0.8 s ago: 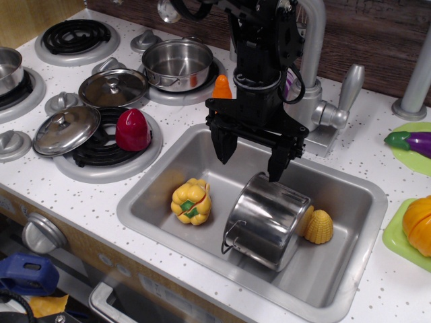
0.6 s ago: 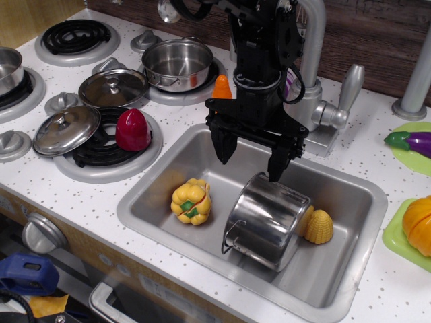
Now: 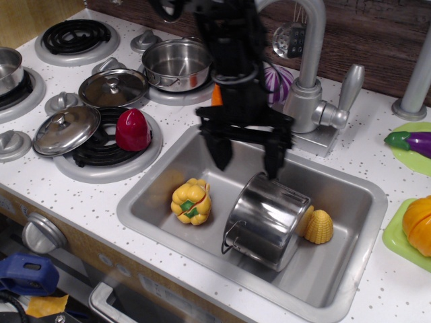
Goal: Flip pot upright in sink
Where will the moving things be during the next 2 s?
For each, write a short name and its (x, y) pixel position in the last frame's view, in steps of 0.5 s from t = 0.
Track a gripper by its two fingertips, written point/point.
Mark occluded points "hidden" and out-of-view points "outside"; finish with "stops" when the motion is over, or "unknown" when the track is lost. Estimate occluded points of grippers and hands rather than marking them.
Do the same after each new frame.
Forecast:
black robot gripper: (222, 169)/(271, 179) (227, 185)/(273, 183) (238, 199)/(282, 191) (259, 203)/(290, 197) (282, 210)/(296, 209)

